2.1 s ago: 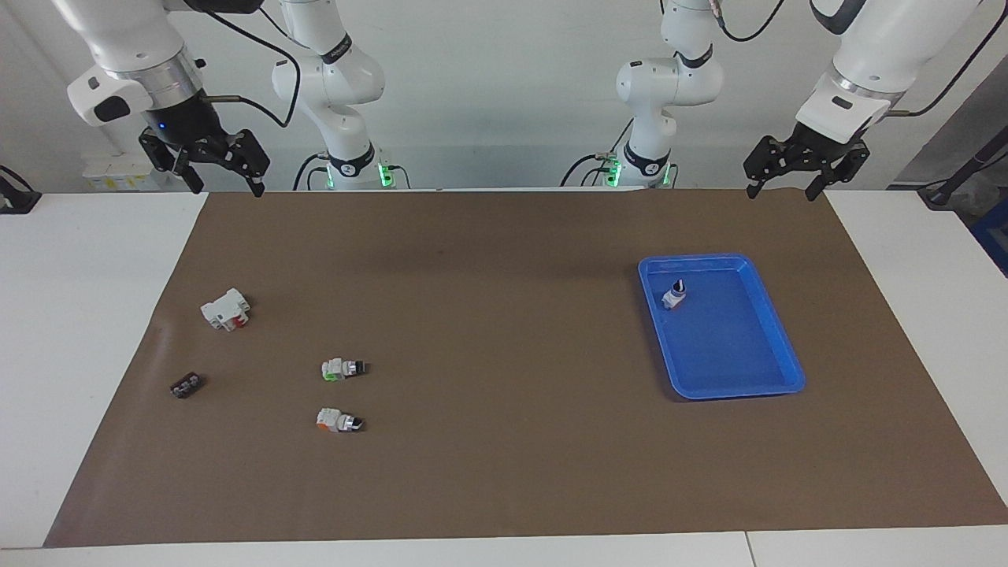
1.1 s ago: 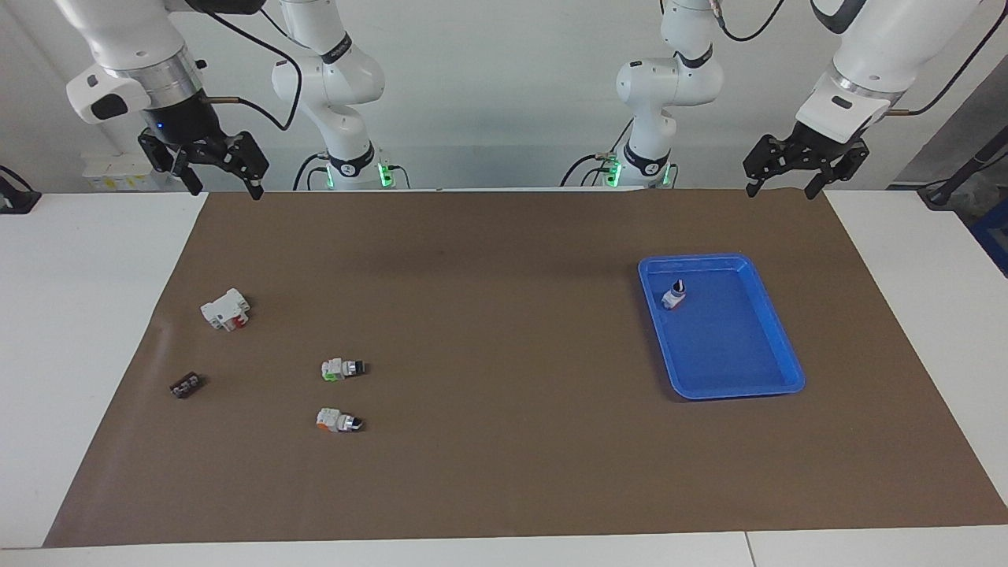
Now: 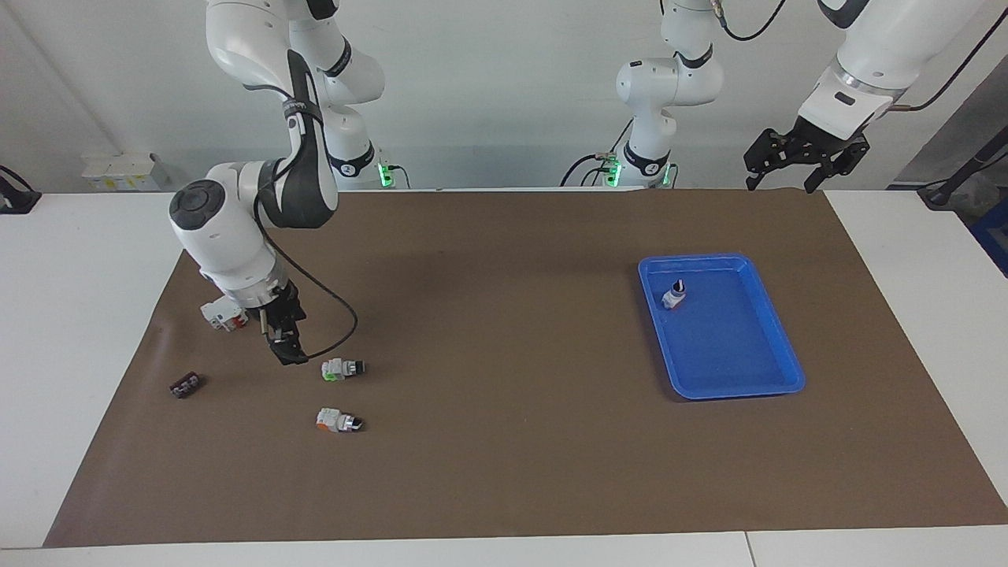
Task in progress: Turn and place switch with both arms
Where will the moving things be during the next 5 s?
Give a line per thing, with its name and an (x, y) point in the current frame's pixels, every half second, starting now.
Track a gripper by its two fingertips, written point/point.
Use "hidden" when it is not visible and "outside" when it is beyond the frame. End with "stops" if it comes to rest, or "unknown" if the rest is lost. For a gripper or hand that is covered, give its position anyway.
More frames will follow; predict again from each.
white and green switch with black knob: (342, 369) (342, 369) (342, 369) (344, 366) (362, 340) (392, 299) (473, 221) (539, 221) (555, 223) (562, 222) (564, 221)
robot's left gripper: (754, 186)/(808, 188) (751, 186)/(805, 188) (751, 186)/(805, 187) (751, 186)/(805, 187) (751, 187)/(805, 189) (731, 195)/(781, 201) (663, 189)/(697, 201) (599, 168)/(628, 184) (581, 183)/(598, 194) (583, 199)/(588, 203) (580, 202)/(585, 206)
robot's right gripper: (301, 320)/(303, 360) (320, 337)/(317, 377) (338, 345)/(336, 384) (333, 349)/(330, 382) (346, 362)/(343, 376) (383, 301)/(383, 315) (467, 226)/(469, 240) (545, 232)/(546, 246) (553, 229)/(554, 244) (559, 224)/(560, 238) (559, 225)/(561, 239)

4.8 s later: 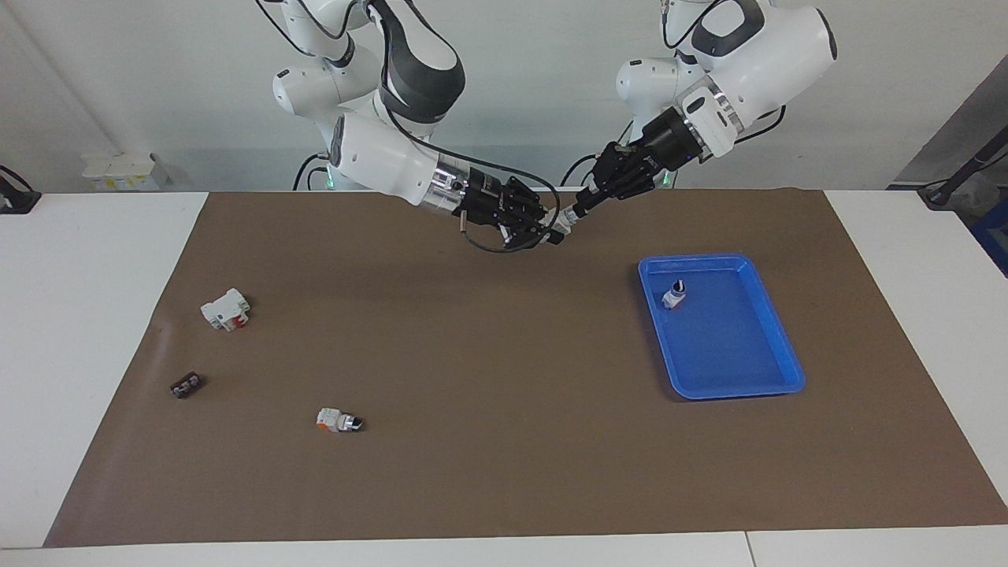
robot's left gripper: (580, 201)/(586, 205) (580, 202)/(585, 206) (584, 207)/(591, 210) (581, 209)/(588, 211) (582, 209)/(584, 210) (581, 209)/(583, 209) (573, 215)/(573, 212) stops

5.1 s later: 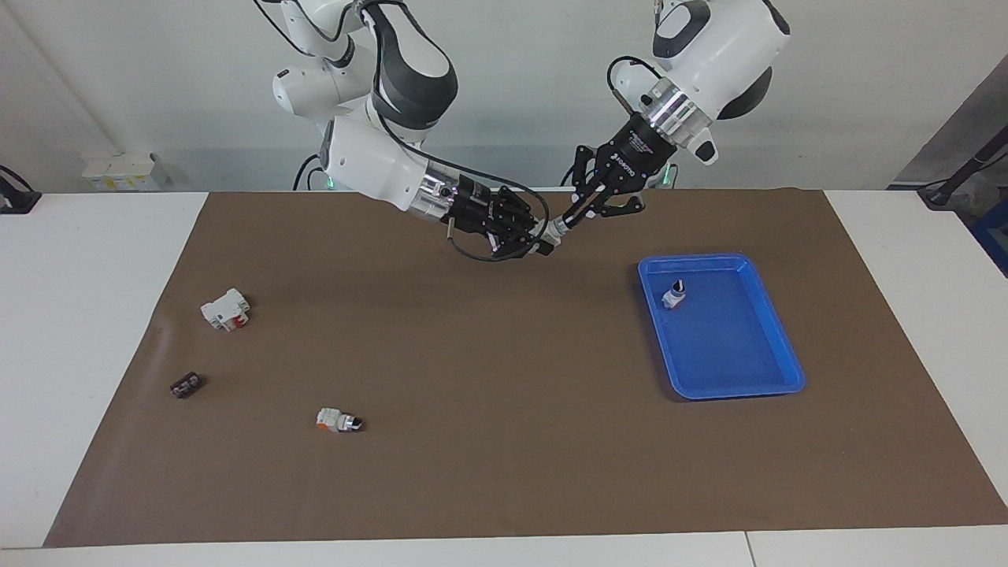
white and green switch with black knob: (554, 230) (552, 230) (579, 262) (625, 272) (674, 273) (701, 273) (702, 286) stops
robot's left gripper: (573, 223)/(569, 219) (569, 221)/(565, 217) (596, 248)/(592, 244) (637, 261)/(633, 258) (685, 260)/(682, 257) (714, 262)/(711, 258) (714, 280)/(711, 276) (718, 288)/(706, 272) (728, 290)/(709, 259) (735, 285)/(722, 254) (729, 272)/(732, 243)
robot's right gripper: (550, 236)/(551, 249) (540, 216)/(548, 247) (469, 175)/(490, 198) (326, 202)/(366, 212) (239, 211)/(294, 215) (223, 215)/(277, 221) (231, 214)/(286, 219) stops

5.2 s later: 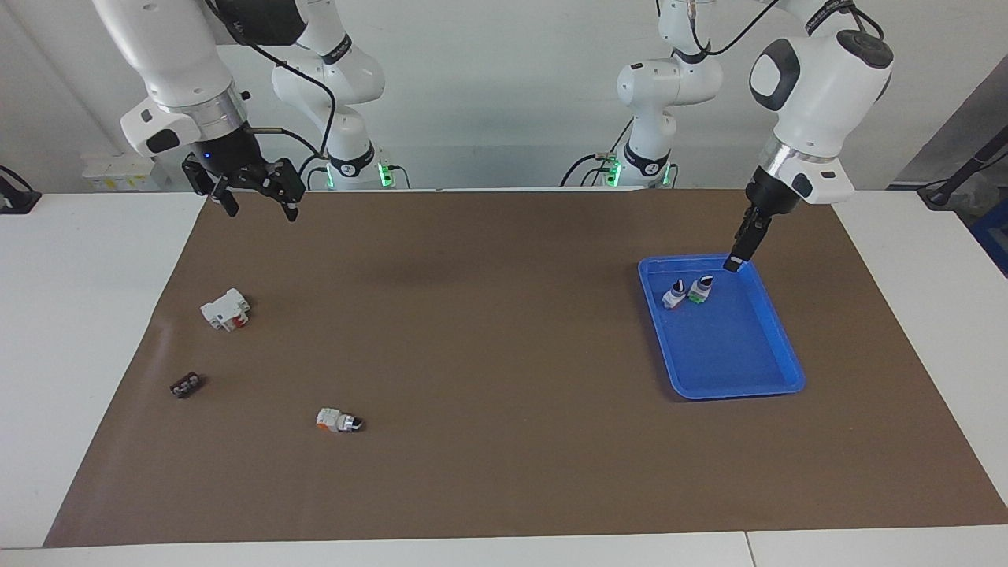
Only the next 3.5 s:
robot's left gripper: (732, 269)/(742, 242) (740, 240)/(776, 228) (730, 212)/(779, 211) (750, 199)/(807, 199) (750, 180)/(806, 180) (759, 176)/(814, 175) (762, 184)/(819, 186) (754, 186)/(809, 187)

